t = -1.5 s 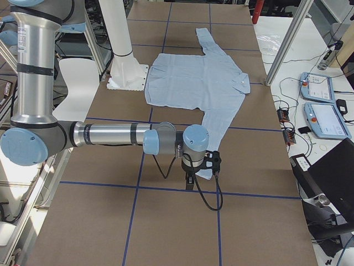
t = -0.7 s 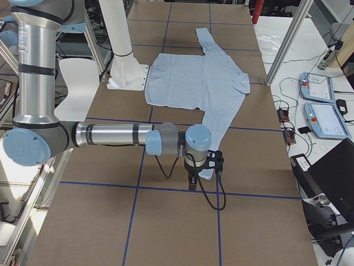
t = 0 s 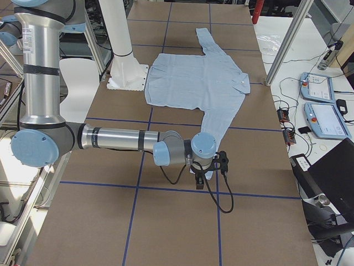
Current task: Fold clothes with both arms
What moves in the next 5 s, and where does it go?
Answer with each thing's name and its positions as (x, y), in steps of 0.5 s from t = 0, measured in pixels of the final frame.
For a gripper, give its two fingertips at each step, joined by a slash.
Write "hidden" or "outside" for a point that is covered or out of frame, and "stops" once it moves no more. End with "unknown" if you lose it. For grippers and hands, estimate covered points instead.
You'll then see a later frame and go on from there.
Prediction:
robot's right gripper: (198, 165)/(199, 184) (200, 159)/(203, 176) (201, 162)/(203, 178) (199, 163)/(201, 179) (196, 163)/(198, 177) (196, 165)/(197, 177) (196, 167)/(197, 175) (196, 170)/(196, 174) (197, 171)/(197, 171) (204, 148)/(204, 148) (215, 100)/(215, 100)

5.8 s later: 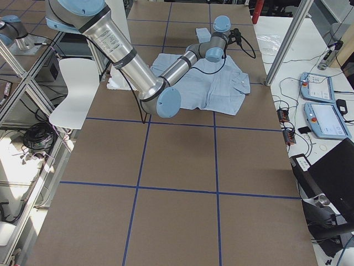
robot's left gripper: (211, 0)/(209, 5) (211, 1)/(209, 5) (212, 1)/(209, 5) (212, 1)/(210, 5) (213, 2)/(211, 6) (210, 10)/(210, 14) (207, 18)/(208, 23) (206, 23)/(206, 28) (204, 25)/(205, 29) stops
robot's right gripper: (221, 55)/(221, 55) (220, 55)/(220, 55) (216, 59)/(216, 59) (212, 55)/(214, 61) (211, 53)/(214, 62) (212, 60)/(215, 69) (210, 77)/(214, 87) (210, 86)/(215, 97) stops

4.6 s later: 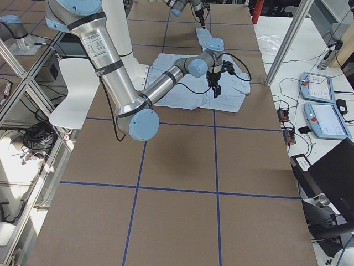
robot's left gripper: (204, 26)/(204, 29) (204, 27)/(204, 30) (203, 28)/(204, 30) (203, 29)/(203, 30) (203, 29)/(203, 29) (205, 28)/(205, 28) (209, 27)/(209, 27) (215, 26)/(215, 26) (218, 25)/(218, 25) (220, 24)/(220, 24) (222, 29)/(223, 29)
robot's right gripper: (210, 87)/(215, 98) (210, 88)/(215, 98) (210, 88)/(215, 98) (209, 89)/(215, 99) (209, 89)/(215, 99) (209, 89)/(215, 100) (207, 90)/(213, 101) (204, 94)/(209, 104) (203, 97)/(208, 108) stops

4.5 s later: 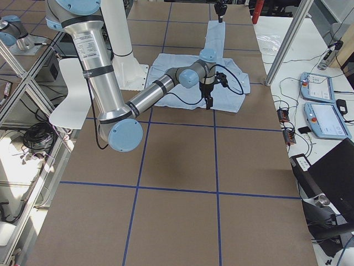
robot's left gripper: (220, 24)/(220, 24) (223, 29)/(223, 29) (225, 48)/(225, 48) (220, 71)/(220, 71) (212, 85)/(213, 85) (209, 83)/(214, 86) (205, 67)/(209, 70) (197, 49)/(198, 53) (191, 41)/(192, 45) stops
robot's right gripper: (203, 98)/(208, 109) (203, 98)/(207, 109) (203, 99)/(208, 110) (203, 99)/(207, 110) (202, 102)/(206, 113) (202, 103)/(205, 115) (198, 98)/(200, 110) (181, 92)/(182, 103) (163, 91)/(162, 102) (157, 97)/(155, 107) (154, 98)/(153, 107)

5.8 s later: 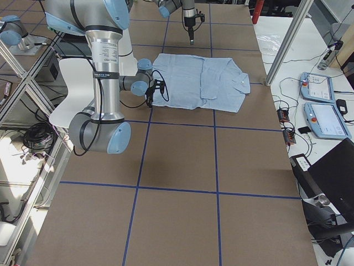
robot's left gripper: (191, 41)/(192, 46) (191, 42)/(192, 46) (191, 42)/(192, 46) (185, 45)/(186, 50) (172, 50)/(173, 55) (163, 52)/(164, 57) (161, 53)/(161, 58) (161, 54)/(161, 58) (161, 55)/(161, 57) (162, 56)/(162, 56) (164, 54)/(164, 55)
robot's right gripper: (152, 102)/(151, 107) (151, 104)/(150, 105) (151, 102)/(151, 102) (154, 98)/(154, 98) (155, 96)/(155, 96) (156, 96)/(156, 96) (156, 96)/(156, 96) (156, 97)/(156, 97) (156, 97)/(156, 97) (157, 97)/(157, 97) (160, 96)/(160, 96)

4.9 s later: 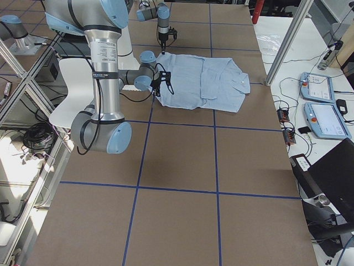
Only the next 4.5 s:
light blue shirt: (199, 82) (201, 82) (204, 82) (207, 82) (210, 82) (213, 83) (216, 82) (218, 82) (220, 82) (222, 81)
robot's left gripper: (163, 55)/(163, 55) (166, 52)/(166, 52) (174, 46)/(174, 46) (178, 43)/(178, 43) (185, 43)/(185, 43) (200, 42)/(200, 42) (215, 39)/(215, 39) (225, 46)/(225, 46) (230, 50)/(230, 50) (232, 51)/(232, 51)
robot's right gripper: (159, 96)/(159, 96) (162, 94)/(162, 94) (167, 92)/(167, 92) (175, 93)/(175, 93) (184, 92)/(184, 92) (198, 87)/(198, 87) (220, 85)/(220, 85) (232, 90)/(232, 90) (235, 94)/(235, 94) (238, 95)/(238, 95)

